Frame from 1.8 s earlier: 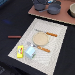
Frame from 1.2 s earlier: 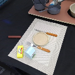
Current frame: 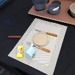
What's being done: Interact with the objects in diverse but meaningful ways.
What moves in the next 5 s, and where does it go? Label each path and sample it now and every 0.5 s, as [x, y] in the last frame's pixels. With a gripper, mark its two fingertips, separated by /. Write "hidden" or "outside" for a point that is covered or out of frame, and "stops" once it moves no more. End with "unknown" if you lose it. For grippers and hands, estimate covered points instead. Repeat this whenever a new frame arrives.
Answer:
gripper: outside outside outside [48, 5]/outside [44, 9]/[41, 3] [40, 13]/[38, 7] [36, 19]/[35, 12] [31, 24]/[31, 17] [27, 29]/[27, 21] [22, 31]/[24, 23] [17, 34]/[20, 26]

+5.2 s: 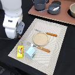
gripper: [16, 35]/[19, 27] [13, 38]/[17, 30] [14, 37]/[16, 32] [15, 36]/[16, 34] [16, 35]/[16, 35] [15, 34]/[16, 32] [14, 33]/[16, 27] [15, 37]/[16, 29] [15, 39]/[16, 31] [16, 39]/[16, 34] [16, 38]/[16, 36]

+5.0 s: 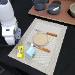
reddish-brown toy sausage: [15, 37] [16, 34] [24, 22] [32, 13] [39, 7] [43, 4] [47, 3] [49, 2] [52, 2] [54, 2] [55, 3]
gripper: [16, 38]/[16, 36] [17, 32]/[18, 31] [25, 21]/[24, 20] [34, 12]/[33, 11] [41, 5]/[39, 4] [45, 2]/[44, 2] [49, 1]/[47, 0] outside outside outside outside

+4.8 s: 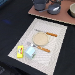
reddish-brown toy sausage: [55, 2] [55, 4] [55, 7] [54, 9] stops
gripper: outside [58, 1]/[57, 0] [58, 3]/[55, 1] outside outside outside [55, 1]/outside [49, 9]/[44, 3] [44, 17]/[40, 10] [39, 22]/[36, 14] [33, 28]/[32, 20]

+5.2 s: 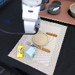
yellow butter box: [20, 52] [20, 52] [20, 52] [20, 52] [20, 52] [20, 52] [20, 52] [20, 52] [19, 53] [22, 48] [26, 42]
light blue milk carton: [30, 53] [30, 53] [30, 53] [30, 53] [30, 53] [30, 53] [30, 53] [30, 53] [30, 53] [31, 52] [33, 50]
gripper: [30, 31]/[31, 22] [23, 37]/[27, 28] [15, 42]/[24, 34] [13, 45]/[25, 39] [15, 48]/[26, 42] [13, 52]/[24, 46] [13, 54]/[24, 49] [13, 54]/[24, 49] [17, 53]/[21, 51] [20, 50]/[24, 47] [23, 43]/[27, 40]

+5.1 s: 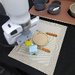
yellow butter box: [26, 41] [33, 32] [42, 18] [45, 18] [47, 19] [47, 22] [46, 25] [46, 26] stops
gripper: [24, 41]/[28, 38] [30, 31]/[35, 28] [40, 17]/[43, 14] [45, 15]/[48, 12] [46, 20]/[48, 17] [46, 25]/[47, 22] [47, 25]/[48, 21] [49, 20]/[52, 14] [52, 7]/[55, 1] [52, 5]/outside [52, 5]/outside

